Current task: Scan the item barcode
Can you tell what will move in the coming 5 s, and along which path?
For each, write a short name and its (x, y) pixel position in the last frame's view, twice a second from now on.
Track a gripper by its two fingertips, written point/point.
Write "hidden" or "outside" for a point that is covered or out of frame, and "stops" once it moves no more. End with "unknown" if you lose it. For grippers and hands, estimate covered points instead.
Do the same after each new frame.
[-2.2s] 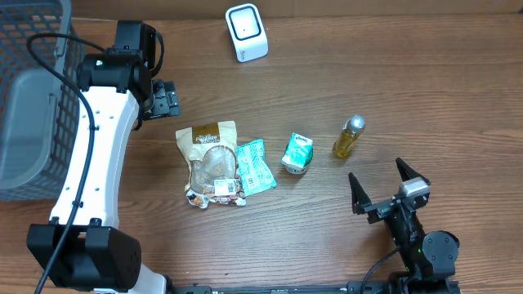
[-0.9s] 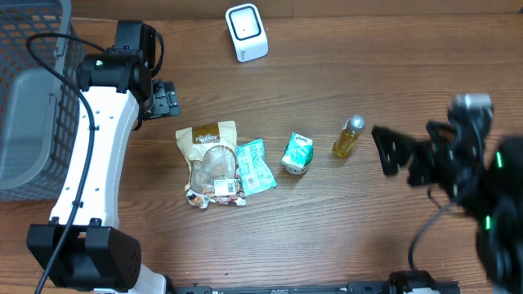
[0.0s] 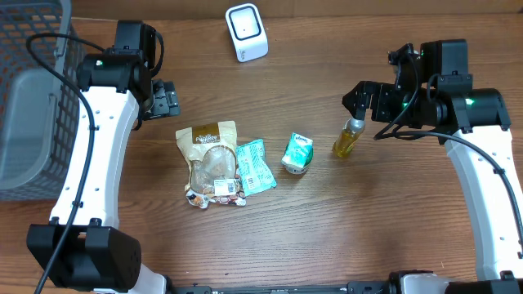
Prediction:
robot's right gripper: (344, 105)/(383, 108) (359, 102)/(400, 113) (348, 108)/(386, 123) (344, 124)/(377, 141) (347, 126)/(373, 139) (343, 120)/(371, 134) (340, 118)/(371, 133) (338, 118)/(372, 134) (340, 121)/(370, 136) (345, 130)/(365, 138) (347, 129)/(362, 130)

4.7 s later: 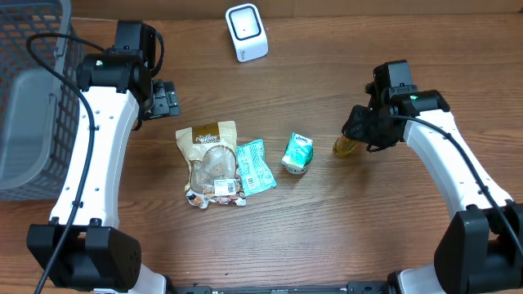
robot's right gripper: (348, 133)/(363, 136) (348, 130)/(362, 130) (351, 141)/(366, 140) (340, 142)/(378, 139) (345, 119)/(385, 120) (339, 123)/(373, 124) (337, 135)/(367, 135) (342, 136)/(370, 136) (344, 136)/(370, 136) (344, 137)/(369, 136) (346, 139)/(365, 139)

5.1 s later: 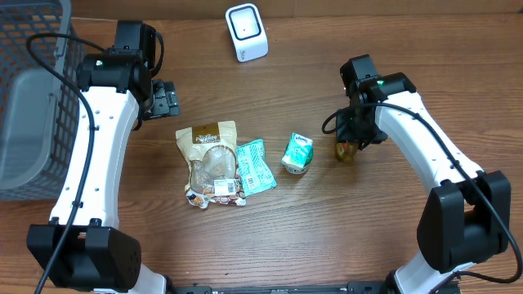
yellow liquid bottle with silver cap: (351, 143) (352, 122) (330, 136) (312, 148) (310, 148) (313, 143) (328, 107) (305, 47) hidden hidden hidden
robot's right gripper: (345, 139)/(362, 139) (354, 115)/(364, 117) (316, 123)/(321, 124) (313, 140)/(317, 139) (312, 139)/(316, 138) (313, 138)/(316, 136) (336, 94)/(345, 94) (311, 41)/(323, 38) (255, 16)/(263, 8) (253, 17)/(259, 9) (253, 9)/(259, 1)

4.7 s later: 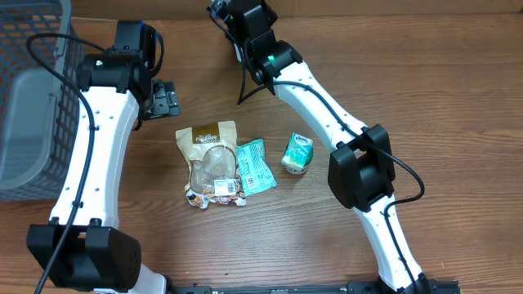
yellow liquid bottle with silver cap: hidden hidden hidden hidden hidden hidden (413, 102) (407, 134) stops
robot's right gripper: (252, 12)/(258, 4) (254, 11)/(260, 4) (255, 14)/(260, 6) (260, 13)/(266, 6) (278, 14)/(286, 8) (399, 28)/(413, 29) (423, 107)/(434, 111) (406, 127)/(422, 134) (397, 122)/(432, 138) (384, 90)/(421, 103) (312, 110)/(345, 115)

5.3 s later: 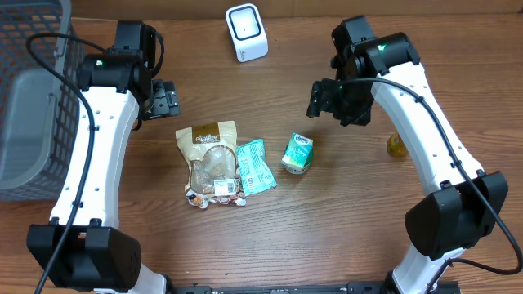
robot's right gripper: (312, 116)/(342, 121) (316, 142)/(342, 147) (306, 149)/(326, 152) (320, 147)/(342, 149) (311, 155)/(330, 158) (310, 154)/(327, 158) (304, 152)/(317, 156) (304, 155)/(312, 158) (307, 154)/(307, 154) stops

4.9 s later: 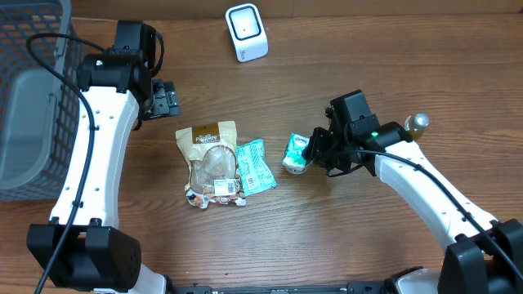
small teal Kleenex tissue pack: (297, 151) (302, 143) (312, 142) (301, 151) (300, 152) (296, 151) (306, 189) (324, 172) (331, 165) stops
robot's right gripper: (307, 155)/(307, 155) (313, 145)/(313, 145) (318, 145)/(318, 145) (308, 150)/(308, 150) (307, 150)/(307, 150) (302, 145)/(302, 145) (303, 147)/(303, 147) (327, 153)/(330, 153) (341, 153)/(354, 157) (340, 158)/(351, 162) (345, 136)/(345, 136)

